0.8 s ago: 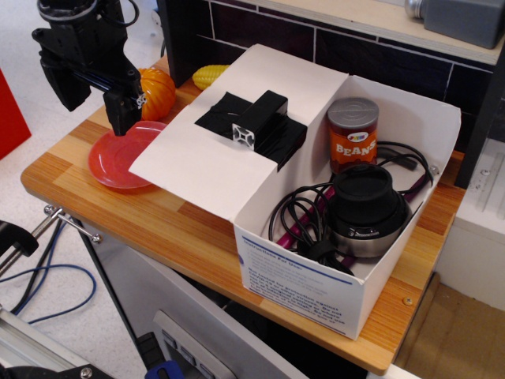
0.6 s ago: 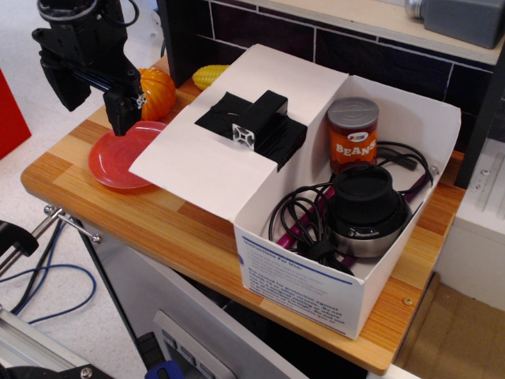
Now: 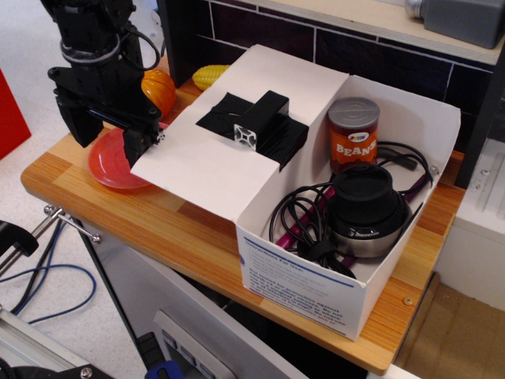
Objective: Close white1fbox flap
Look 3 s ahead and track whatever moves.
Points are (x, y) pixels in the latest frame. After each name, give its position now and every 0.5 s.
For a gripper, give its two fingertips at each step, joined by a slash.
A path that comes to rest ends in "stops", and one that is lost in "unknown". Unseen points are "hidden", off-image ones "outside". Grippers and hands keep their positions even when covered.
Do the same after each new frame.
white cardboard box flap: (242, 130) (244, 124) (251, 111) (265, 104) (298, 112) (334, 142) (352, 170)
black robot gripper: (86, 144)/(137, 168) (93, 130)/(142, 150) (102, 94)/(155, 120) (124, 78)/(184, 108) (200, 87)/(267, 120) (273, 120)/(347, 152) (320, 170)/(397, 197)

